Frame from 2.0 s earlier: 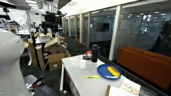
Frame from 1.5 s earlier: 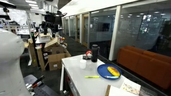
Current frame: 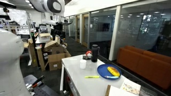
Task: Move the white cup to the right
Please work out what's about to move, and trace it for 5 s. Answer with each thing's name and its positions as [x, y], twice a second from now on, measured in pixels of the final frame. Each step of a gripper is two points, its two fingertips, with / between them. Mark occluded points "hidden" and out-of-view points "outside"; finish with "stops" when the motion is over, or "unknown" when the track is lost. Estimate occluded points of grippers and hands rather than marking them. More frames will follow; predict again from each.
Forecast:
gripper: [62, 42]/[55, 40] [68, 49]/[61, 47] [74, 50]/[68, 48] [81, 50]/[75, 48] [84, 55]/[78, 53] [83, 58]/[77, 56] [81, 60]/[76, 58] [81, 59]/[76, 57] [81, 60]/[75, 58] [81, 62]/[76, 60] [82, 63]/[76, 61]

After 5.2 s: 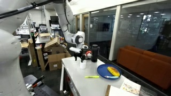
white cup: [83, 64] [82, 64] [81, 64] [82, 64] [83, 64] [86, 65] [90, 66] [91, 68] [92, 70] [92, 72] [92, 78]
gripper: [82, 63]/[76, 61] [81, 63]/[77, 62] [79, 63]/[79, 63] [80, 63]/[79, 63] [81, 62]/[81, 62] [84, 63]/[84, 63] [89, 64]/[89, 64] [90, 66]/[90, 65] [93, 67]/[93, 67] [93, 69]/[93, 69] [93, 76]/[93, 76]

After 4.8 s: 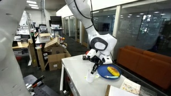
white cup: [91, 76] [94, 80] [95, 79] [96, 79] [97, 81] [98, 83] [98, 84] [98, 84] stops
gripper: [92, 74]/[92, 73] [95, 77]/[95, 77] [96, 76]/[96, 76] [96, 76]/[96, 76] [98, 78]/[98, 78] [99, 80]/[99, 80] [99, 81]/[99, 80] [98, 84]/[98, 81] [101, 82]/[102, 78] [106, 74]/[106, 70] [104, 63]/[103, 59]

